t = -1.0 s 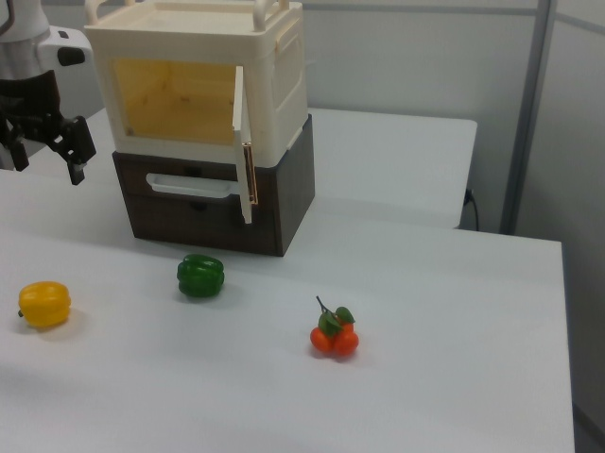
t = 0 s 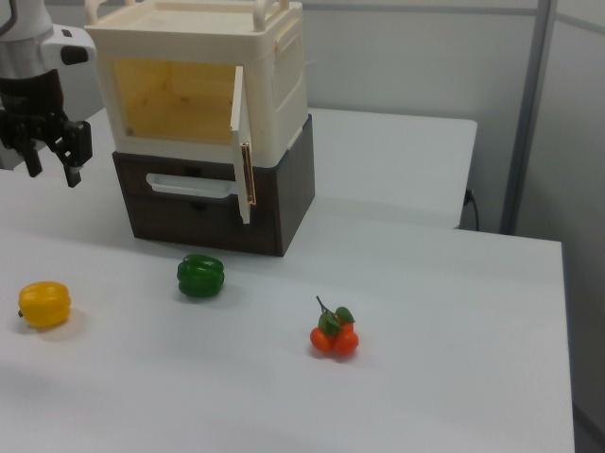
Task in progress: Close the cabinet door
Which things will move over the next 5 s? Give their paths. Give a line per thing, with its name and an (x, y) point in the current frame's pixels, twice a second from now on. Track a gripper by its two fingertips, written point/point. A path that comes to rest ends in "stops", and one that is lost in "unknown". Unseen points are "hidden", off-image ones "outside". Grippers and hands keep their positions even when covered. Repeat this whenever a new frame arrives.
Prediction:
cream cabinet door: (242, 135) (242, 135) (242, 135) (242, 135) (242, 135) (219, 131) (197, 127) (175, 122) (176, 115) (177, 107) (178, 104)
gripper: (77, 184)/(40, 174) (89, 188)/(89, 188) (159, 215)/(159, 215) (269, 201)/(268, 201) (301, 185)/(301, 184) (268, 170)/(268, 170) (219, 155)/(219, 155) (192, 135)/(192, 135) (192, 125)/(192, 125) (200, 114)/(200, 114) (200, 114)/(200, 114)

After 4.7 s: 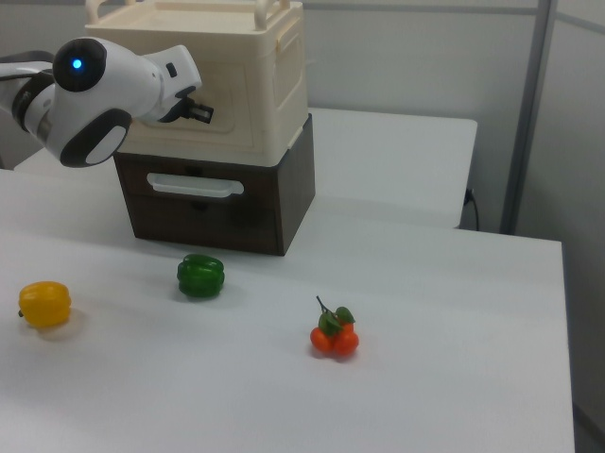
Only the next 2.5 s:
gripper: (201, 113)/(201, 113) (189, 129)/(188, 128) (166, 204)/(145, 197) (120, 199)/(71, 180) (50, 164)/(3, 149) (87, 177)/(41, 167)

